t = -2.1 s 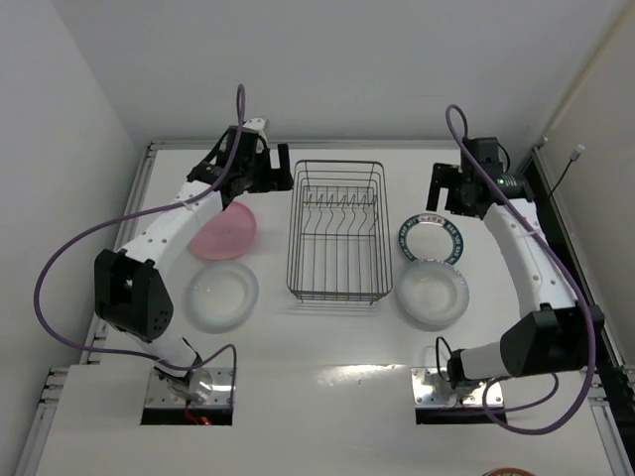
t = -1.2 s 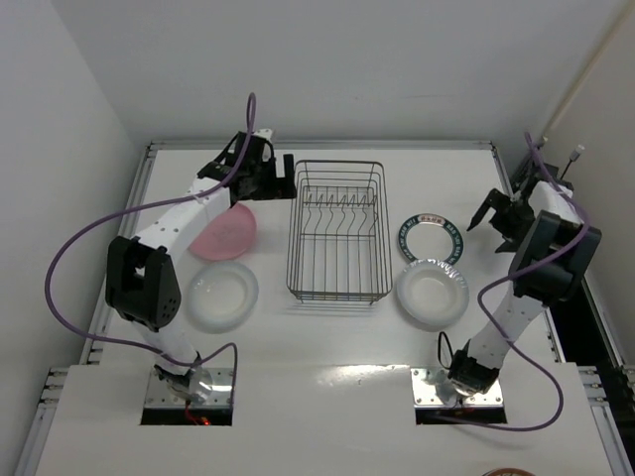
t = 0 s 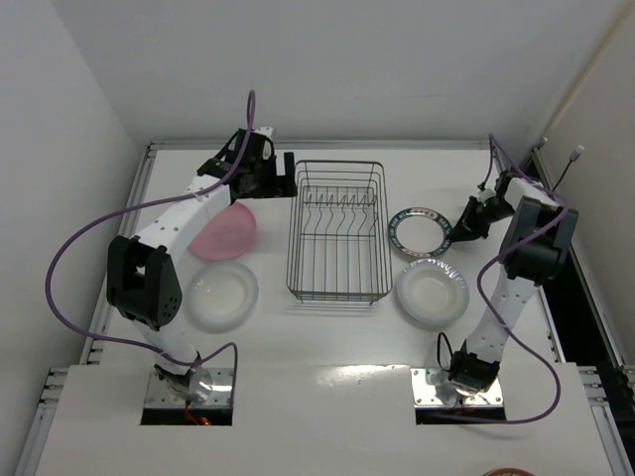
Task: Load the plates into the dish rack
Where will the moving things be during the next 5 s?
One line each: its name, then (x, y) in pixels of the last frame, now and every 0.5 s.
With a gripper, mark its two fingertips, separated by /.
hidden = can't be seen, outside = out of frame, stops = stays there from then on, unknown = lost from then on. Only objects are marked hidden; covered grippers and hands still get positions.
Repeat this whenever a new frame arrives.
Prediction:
white plate with green lettered rim: (421, 233) (416, 206) (409, 176) (392, 192) (380, 195) (369, 200) stops
pink plate: (221, 230) (221, 230) (221, 230) (221, 230) (221, 230) (221, 230) (221, 230) (220, 230) (219, 230) (240, 180) (288, 127)
robot's left gripper: (264, 193)/(296, 192) (263, 193)/(295, 192) (263, 194)/(295, 193) (262, 194)/(294, 193) (262, 193)/(294, 192) (259, 192)/(291, 191) (247, 194)/(281, 193) (242, 227)/(271, 227) (254, 225)/(254, 225) (230, 160)/(230, 160) (295, 113)/(295, 113)
robot's right gripper: (450, 239)/(450, 239) (482, 198)/(482, 198) (452, 179)/(452, 179) (411, 187)/(411, 187) (395, 186)/(395, 186) (384, 198)/(391, 198) (391, 182)/(409, 183) (403, 195)/(425, 195) (413, 194)/(438, 195) (433, 231)/(459, 232) (442, 256)/(473, 258)

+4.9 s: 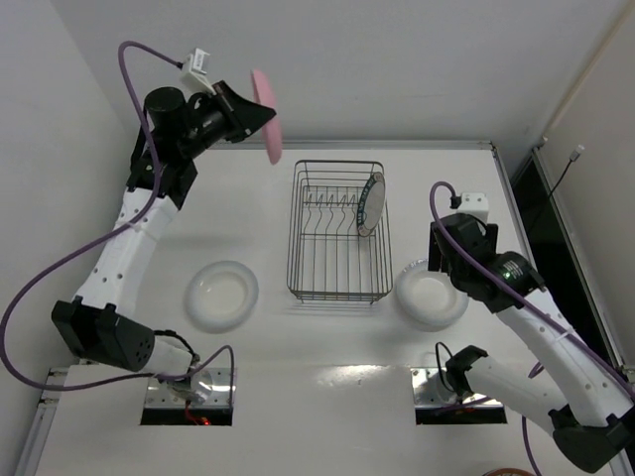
pink plate: (266, 116) (354, 162) (361, 179) (360, 195) (363, 199) (357, 198) (346, 202) (346, 202) (348, 201) (358, 201) (360, 201)
robot's left gripper: (275, 111)/(275, 111) (357, 157)/(357, 157) (365, 167)/(365, 167) (363, 180)/(363, 180) (371, 174)/(390, 167) (361, 151)/(381, 152) (343, 172)/(365, 171) (325, 178)/(329, 176) (339, 182)/(341, 182) (365, 188)/(367, 188) (352, 195)/(355, 195)
robot's right gripper: (441, 253)/(470, 255) (441, 258)/(476, 261) (440, 256)/(476, 260) (439, 256)/(476, 259) (438, 256)/(476, 259) (437, 259)/(477, 263) (438, 261)/(478, 264) (436, 260)/(476, 264) (434, 258)/(474, 262) (434, 258)/(474, 262) (439, 259)/(480, 264)

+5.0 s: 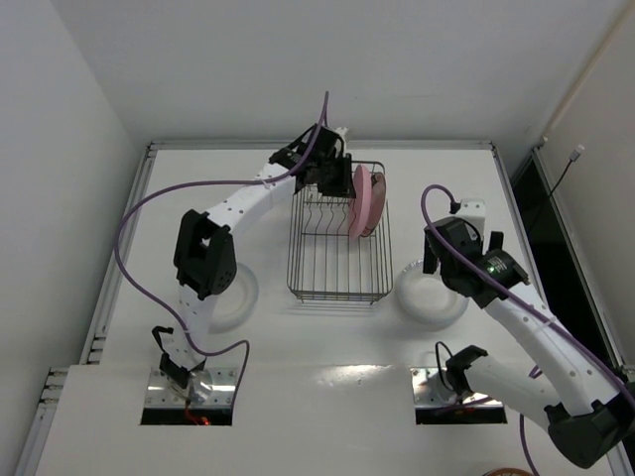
white plate with fluted rim: (433, 293) (433, 293) (433, 293) (417, 279) (421, 267) (430, 259) (460, 205) (417, 161) (355, 180) (350, 187) (346, 190)
robot's left gripper: (352, 195)/(355, 195) (319, 186)/(322, 187) (294, 198)/(298, 198) (286, 196)/(290, 196) (286, 196)/(291, 196) (280, 194)/(285, 194) (266, 185)/(273, 185) (262, 184)/(269, 184) (252, 178)/(260, 178) stops
robot's right gripper: (439, 259)/(480, 264) (440, 265)/(475, 279) (443, 284)/(469, 307) (434, 295)/(437, 299) (442, 278)/(443, 280) (451, 268)/(451, 268) (480, 216)/(480, 216) (425, 167)/(425, 167) (369, 165)/(369, 165) (355, 172)/(355, 172) (350, 177)/(350, 177)

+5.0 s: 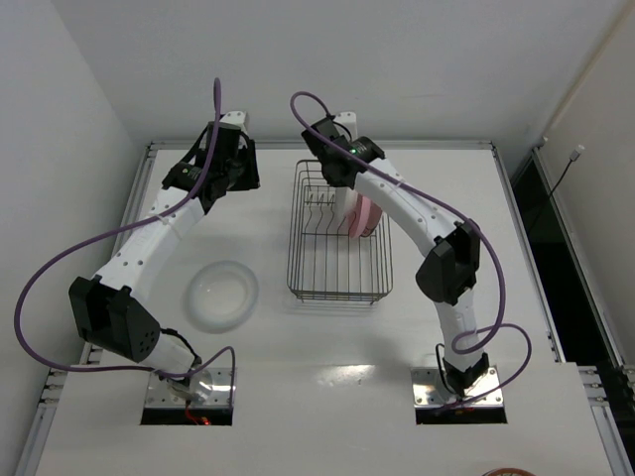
white plate with fluted rim: (345, 190) (337, 196) (337, 203) stops
plain white plate: (222, 296) (222, 296) (222, 296) (222, 296) (222, 296) (222, 296) (222, 296) (222, 297) (228, 295) (251, 272) (266, 207)
robot's left gripper: (248, 177)/(256, 177) (248, 177)/(256, 177) (248, 177)/(257, 177) (227, 177)/(263, 174) (243, 231)/(275, 227) (234, 244)/(266, 234) (235, 279)/(267, 270) (243, 301)/(264, 296) (254, 287)/(261, 286) (261, 255)/(262, 255) (257, 197)/(257, 197)
robot's right gripper: (349, 177)/(349, 177) (336, 181)/(339, 181) (329, 197)/(346, 196) (331, 161)/(362, 161) (393, 223)/(433, 220) (400, 236)/(441, 231) (405, 240)/(446, 235) (409, 239)/(450, 234) (414, 240)/(456, 235) (416, 240)/(458, 236) (417, 246)/(459, 244)

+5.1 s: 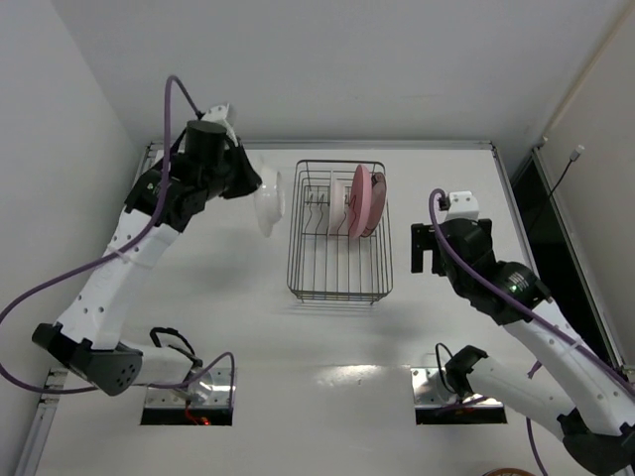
plain white plate: (268, 196) (299, 181) (312, 184) (317, 178) (316, 185) (313, 195) (315, 197) stops
robot's left gripper: (261, 180)/(261, 180) (303, 172)/(303, 172) (311, 166)/(311, 166) (315, 154)/(315, 154) (314, 169)/(314, 169) (311, 176)/(311, 176) (317, 171)/(317, 171) (316, 169)/(316, 169) (314, 177)/(314, 177) (302, 191)/(332, 190) (313, 164)/(348, 162)
robot's right gripper: (418, 250)/(459, 248) (422, 258)/(463, 259) (423, 257)/(464, 259) (423, 257)/(464, 258) (423, 257)/(464, 258) (423, 257)/(463, 258) (422, 257)/(463, 259) (421, 258)/(462, 259) (421, 258)/(462, 259) (420, 258)/(461, 259) (412, 261)/(452, 259)

